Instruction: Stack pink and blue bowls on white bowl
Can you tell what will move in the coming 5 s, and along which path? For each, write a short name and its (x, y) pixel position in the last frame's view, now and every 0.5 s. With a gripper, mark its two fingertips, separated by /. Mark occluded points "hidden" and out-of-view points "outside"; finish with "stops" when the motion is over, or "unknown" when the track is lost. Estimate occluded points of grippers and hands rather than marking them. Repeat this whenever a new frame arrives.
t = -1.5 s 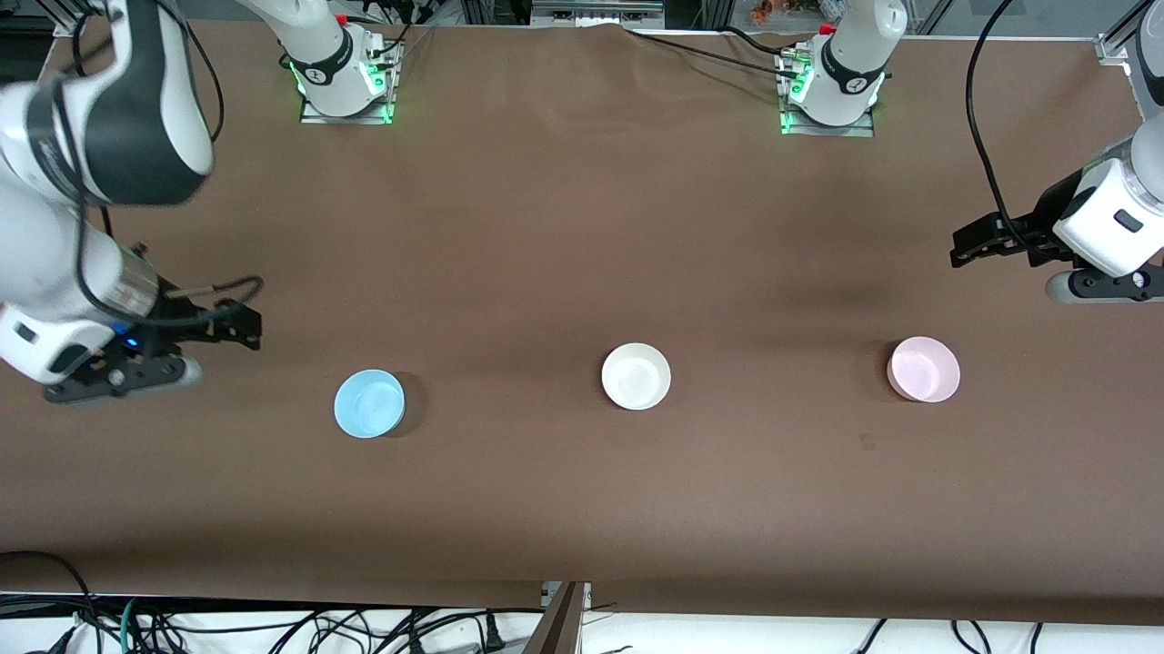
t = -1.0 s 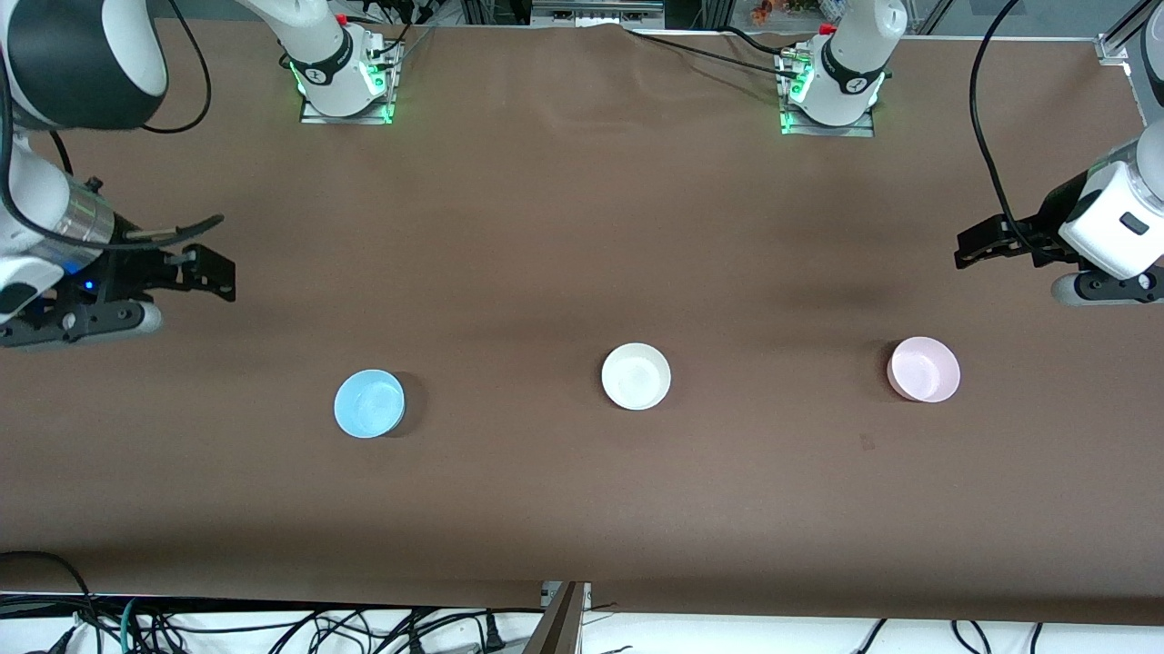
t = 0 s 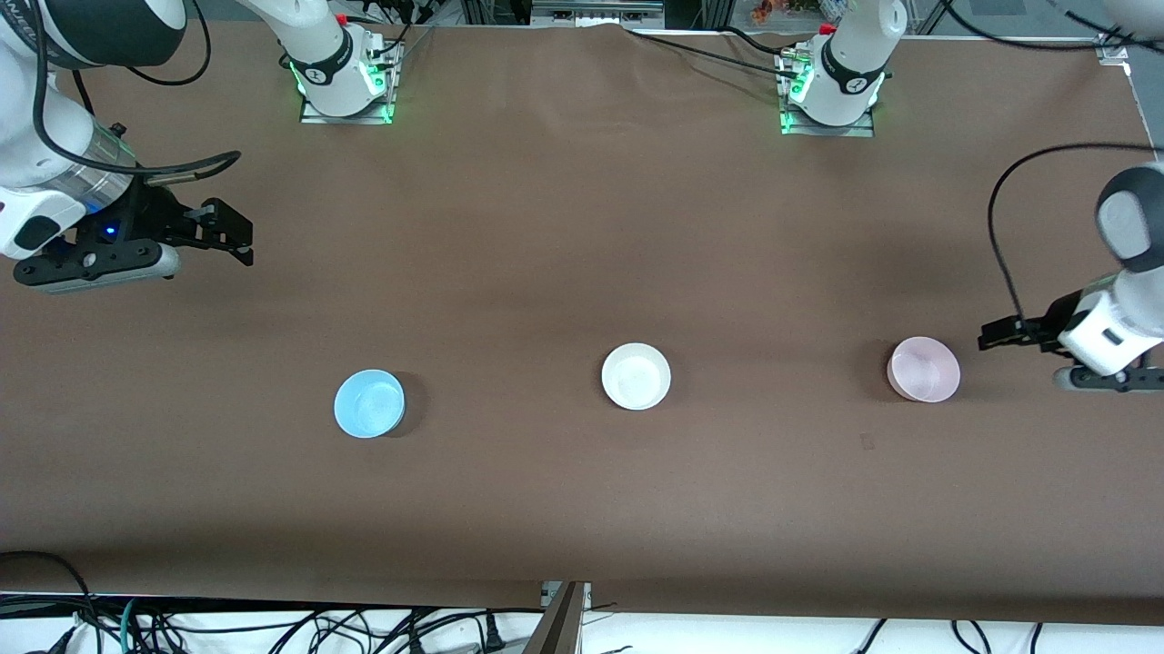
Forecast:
pink bowl: (924, 369) (924, 369) (924, 369) (924, 369) (916, 368) (872, 365) (725, 353) (646, 354) (631, 362) stops
robot's left gripper: (982, 345)/(1038, 346) (948, 365)/(997, 364) (944, 368)/(990, 367) (938, 367)/(971, 366) (952, 367)/(953, 367) (912, 374)/(913, 375) (746, 351)/(747, 351) (664, 354)/(666, 354) (656, 364)/(658, 364) (662, 368)/(664, 368) (664, 370)/(666, 370)
robot's right gripper: (175, 272)/(247, 260) (166, 272)/(240, 261) (156, 274)/(232, 263) (156, 274)/(232, 263) (154, 277)/(231, 266) (153, 279)/(230, 268) (152, 280)/(229, 270) (159, 287)/(235, 276) (166, 298)/(241, 287) (181, 304)/(253, 293) (208, 319)/(275, 307)

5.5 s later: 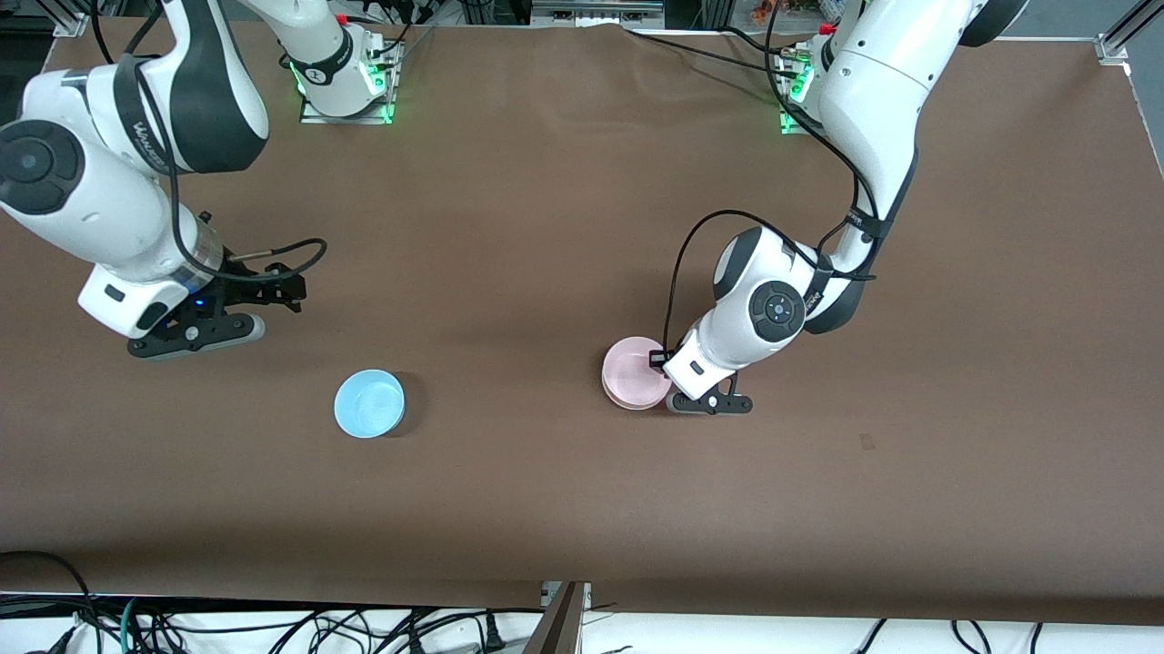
blue bowl: (369, 403) (369, 403) (369, 403) (369, 403) (371, 407) (407, 404) (519, 386) (612, 373) (637, 376) stops
robot's left gripper: (666, 373)/(667, 373) (665, 376)/(666, 376) (653, 377)/(678, 377) (662, 381)/(711, 380) (806, 336)/(866, 335) (938, 275)/(1009, 271) (969, 265)/(1041, 259) (967, 269)/(1038, 263) stops
robot's right gripper: (227, 320)/(293, 307) (251, 349)/(312, 336) (270, 380)/(325, 370) (297, 402)/(346, 394) (328, 411)/(347, 408) (355, 406)/(356, 406) (493, 369)/(494, 370) (606, 353)/(607, 354) (610, 356)/(611, 357) (609, 356)/(610, 356) (597, 351)/(619, 364)

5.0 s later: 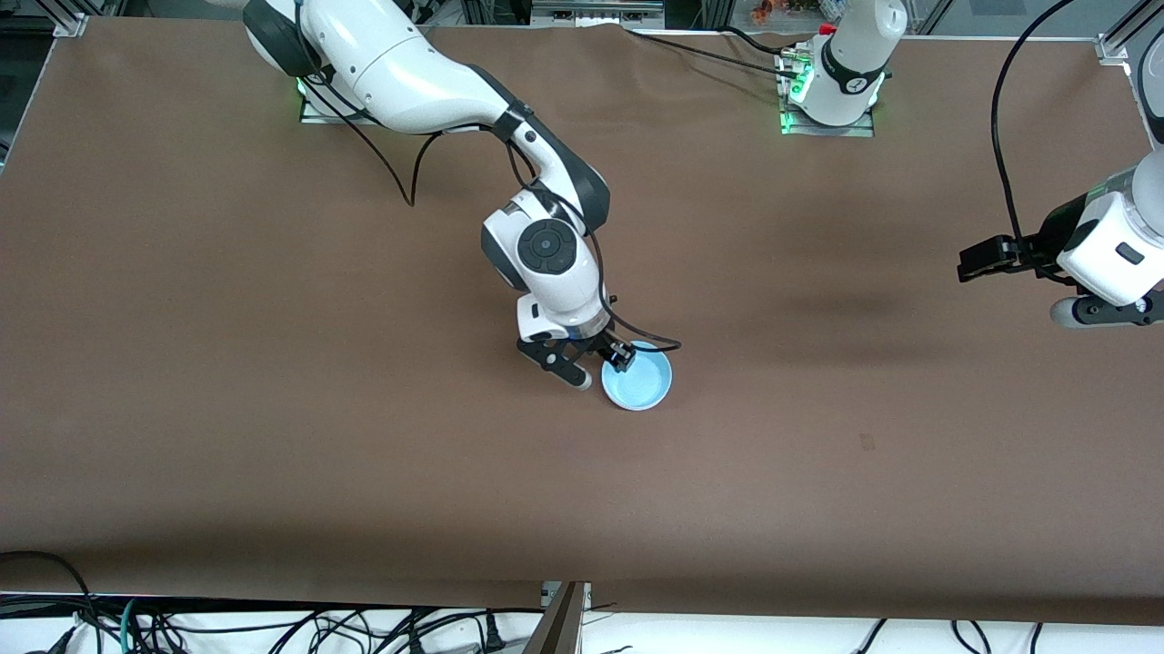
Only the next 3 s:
robot's right gripper: (594, 351)/(618, 366) (480, 362)/(533, 383) (252, 295)/(321, 300) (187, 219)/(256, 219) (162, 220)/(235, 223) stops

